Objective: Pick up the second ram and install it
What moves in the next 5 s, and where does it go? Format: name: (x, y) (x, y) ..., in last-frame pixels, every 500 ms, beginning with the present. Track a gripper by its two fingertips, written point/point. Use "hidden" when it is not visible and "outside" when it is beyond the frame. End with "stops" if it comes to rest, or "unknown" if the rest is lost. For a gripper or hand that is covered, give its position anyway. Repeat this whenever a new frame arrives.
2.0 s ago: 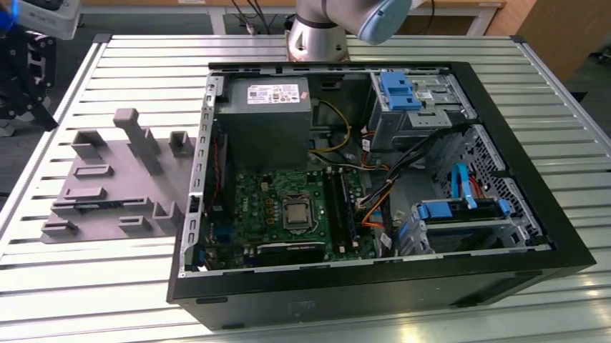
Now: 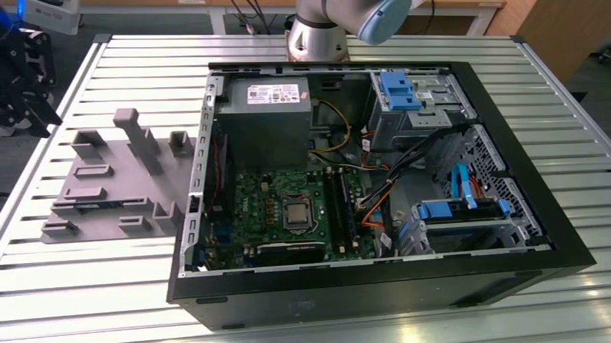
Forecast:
gripper: (59, 135)/(53, 143) (60, 135)/(51, 147) (57, 137)/(48, 149) (56, 137)/(45, 153) (58, 138)/(47, 155) (60, 144)/(50, 161) (62, 149)/(52, 166) (64, 153)/(55, 170) (67, 158)/(58, 175) stops

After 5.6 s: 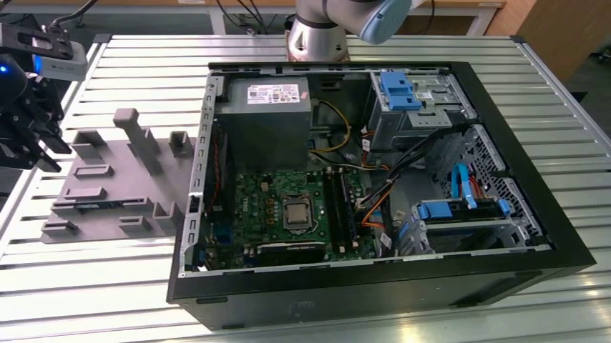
gripper: (69, 161)/(61, 178) (70, 162)/(61, 178) (70, 163)/(62, 179) (72, 165)/(65, 182) (74, 167)/(67, 184) (76, 169)/(69, 186) (77, 170)/(69, 186) (77, 170)/(70, 187) (80, 174)/(72, 191) (83, 178)/(76, 194) (86, 181)/(79, 197)

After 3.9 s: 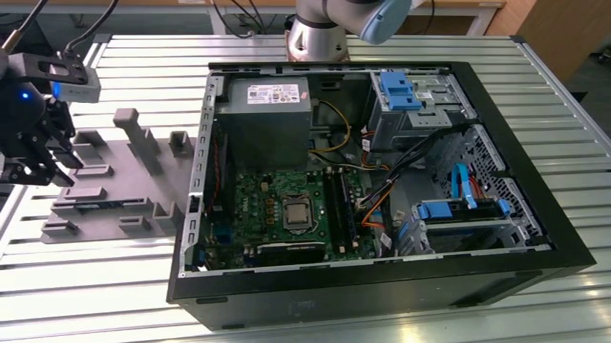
gripper: (79, 174)/(72, 190) (82, 177)/(75, 194) (85, 181)/(78, 197) (88, 184)/(81, 200) (90, 187)/(83, 203) (90, 187)/(84, 203) (92, 190)/(86, 206) (94, 193)/(89, 209) (97, 196)/(91, 211) (99, 198)/(94, 213) (101, 200)/(96, 215)

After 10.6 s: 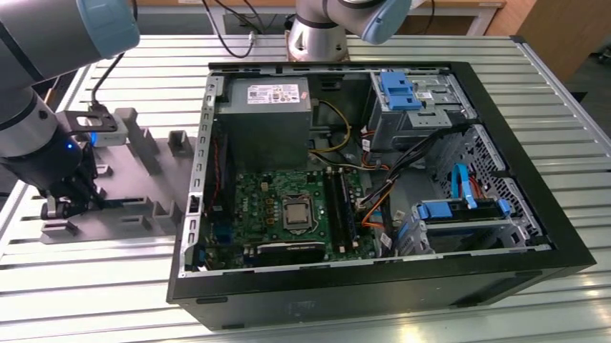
RAM stick: (101, 204) (98, 201) (97, 200) (96, 199) (96, 199) (95, 198) stops
gripper: (101, 210)/(100, 212) (99, 207)/(98, 210) (97, 205)/(96, 208) (96, 205)/(96, 208) (96, 205)/(95, 207) (95, 204)/(95, 206) stops

